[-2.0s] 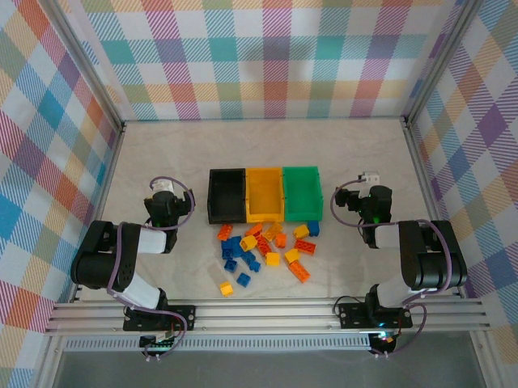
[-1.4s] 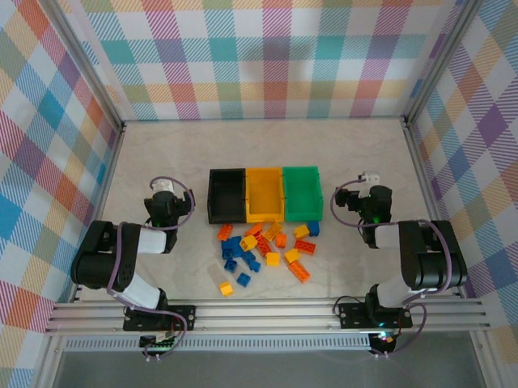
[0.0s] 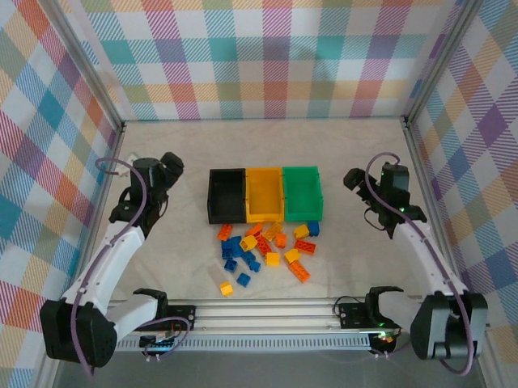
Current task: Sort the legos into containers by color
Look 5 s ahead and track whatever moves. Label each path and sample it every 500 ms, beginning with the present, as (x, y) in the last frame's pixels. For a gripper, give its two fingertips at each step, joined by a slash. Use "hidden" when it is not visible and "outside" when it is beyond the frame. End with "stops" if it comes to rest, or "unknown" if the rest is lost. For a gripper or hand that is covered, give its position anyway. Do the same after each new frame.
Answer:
long orange brick: (299, 271) (299, 271) (299, 271) (299, 271) hidden hidden hidden hidden (297, 190) stops
robot's left gripper: (153, 182)/(172, 160) (191, 216)/(213, 202) (189, 226)/(211, 213) (190, 228)/(213, 214) (190, 229)/(213, 214) (191, 225)/(215, 212) (201, 229)/(223, 219) (212, 273)/(233, 273) (216, 284)/(236, 287) (223, 283)/(233, 285) (222, 221)/(232, 220)
robot's right gripper: (350, 177)/(372, 193) (307, 241)/(328, 245) (294, 270)/(314, 265) (296, 274)/(308, 269) (290, 250)/(298, 246) (291, 192)/(299, 191) (284, 184)/(307, 184) (292, 203)/(316, 204) stops

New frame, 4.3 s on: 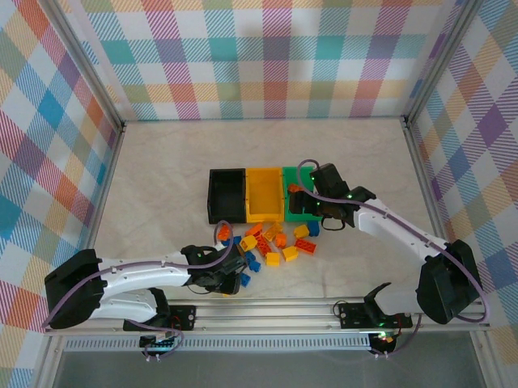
square yellow brick: (226, 288) hidden hidden (232, 208) stops
square yellow brick: (290, 254) (290, 254) (290, 254) (290, 254) (290, 254) (290, 254) (295, 269) stops
robot's left gripper: (222, 284)/(234, 286) (225, 260)/(234, 261) (228, 191)/(237, 189) (220, 184)/(240, 179) (209, 193)/(237, 184) (196, 216)/(223, 207) (195, 219)/(222, 209) (193, 223)/(220, 214) (191, 230)/(219, 220) stops
robot's right gripper: (294, 204)/(318, 205) (294, 203)/(318, 204) (296, 205)/(320, 207) (299, 219)/(323, 221) (276, 236)/(298, 236) (271, 233)/(284, 233) (278, 226)/(285, 226) (273, 228)/(294, 225) (292, 236)/(317, 239) (296, 236)/(318, 242) (300, 246)/(320, 251)

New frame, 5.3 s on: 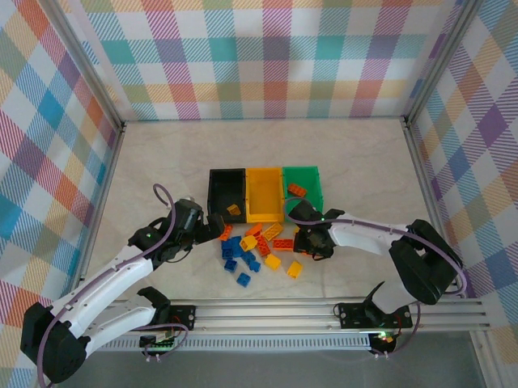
long orange brick: (306, 248) (303, 234) hidden (302, 203) stops
square blue brick: (243, 280) (243, 280) (243, 280) (243, 280) hidden hidden hidden hidden hidden hidden (269, 196)
robot's left gripper: (190, 232)/(218, 223) (190, 233)/(218, 224) (191, 235)/(218, 226) (210, 246)/(235, 244) (228, 275)/(248, 283) (234, 275)/(249, 282) (240, 270)/(247, 274) (263, 193)/(271, 194) (261, 187)/(277, 188) (256, 183)/(285, 184) (228, 222)/(257, 223)
robot's right gripper: (301, 247)/(319, 250) (295, 217)/(312, 219) (292, 185)/(311, 188) (291, 181)/(316, 186) (296, 193)/(321, 198) (297, 191)/(322, 197) (298, 192)/(322, 198) (302, 203)/(326, 209) (301, 214)/(325, 220) (292, 232)/(315, 235) (284, 270)/(305, 265)

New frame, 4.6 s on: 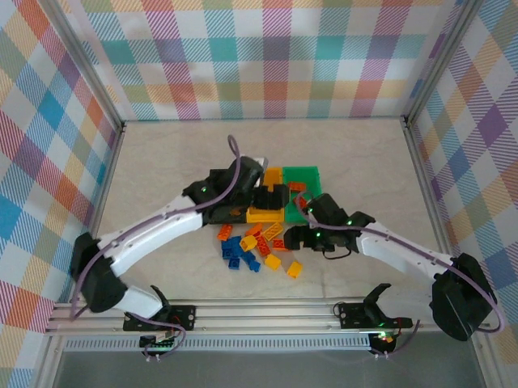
square yellow brick: (295, 269) (295, 269) hidden hidden hidden (227, 189) (233, 184) stops
robot's left gripper: (254, 191)/(283, 193) (224, 225)/(253, 225) (218, 228)/(247, 227) (201, 233)/(231, 231) (185, 244)/(215, 239) (191, 245)/(221, 241) (225, 243)/(247, 245) (238, 236)/(257, 240) (241, 240)/(255, 245) (240, 236)/(251, 239) (229, 194)/(240, 194)
robot's right gripper: (287, 243)/(310, 244) (285, 273)/(305, 267) (290, 274)/(304, 269) (267, 248)/(280, 243) (219, 197)/(231, 193) (213, 187)/(235, 182) (249, 207)/(273, 203) (269, 210)/(294, 208) (273, 205)/(298, 204) (275, 204)/(300, 204) (283, 208)/(308, 209)

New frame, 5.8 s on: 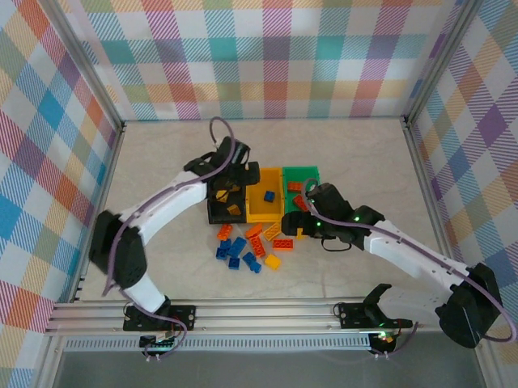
square yellow brick: (273, 262) hidden hidden (273, 263) hidden hidden (223, 206) stops
robot's left gripper: (223, 175)/(252, 172) (208, 213)/(238, 211) (196, 231)/(225, 227) (194, 232)/(223, 228) (191, 234)/(220, 229) (189, 238)/(217, 232) (188, 243)/(217, 238) (209, 246)/(229, 245) (213, 251)/(223, 251) (212, 249)/(222, 249) (197, 250)/(216, 249)
robot's right gripper: (285, 225)/(311, 227) (268, 264)/(286, 259) (265, 263)/(281, 255) (267, 263)/(276, 259) (265, 224)/(274, 220) (229, 194)/(239, 191) (211, 187)/(232, 179) (250, 211)/(274, 206) (264, 220)/(288, 216) stops

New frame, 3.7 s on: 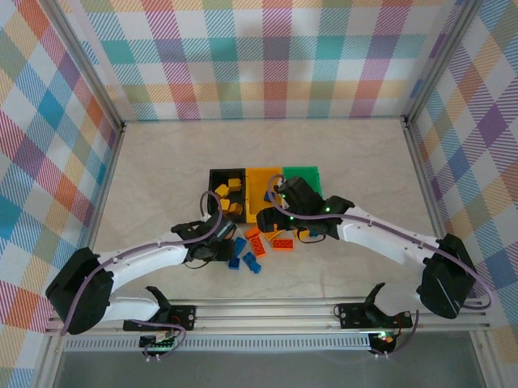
robot's left gripper: (213, 250)/(229, 251) (209, 250)/(222, 250) (205, 249)/(216, 249) (201, 250)/(224, 251) (213, 250)/(223, 251) (232, 213)/(241, 213) (269, 195)/(277, 196) (260, 184)/(289, 185) (230, 219)/(260, 221) (217, 225)/(247, 225) (213, 227)/(242, 227)
robot's right gripper: (261, 221)/(284, 217) (263, 219)/(287, 216) (263, 219)/(287, 216) (263, 218)/(287, 215) (267, 217)/(291, 213) (274, 219)/(298, 216) (288, 227)/(315, 227) (299, 224)/(325, 227) (307, 220)/(326, 225) (318, 221)/(332, 226) (312, 226)/(331, 231)

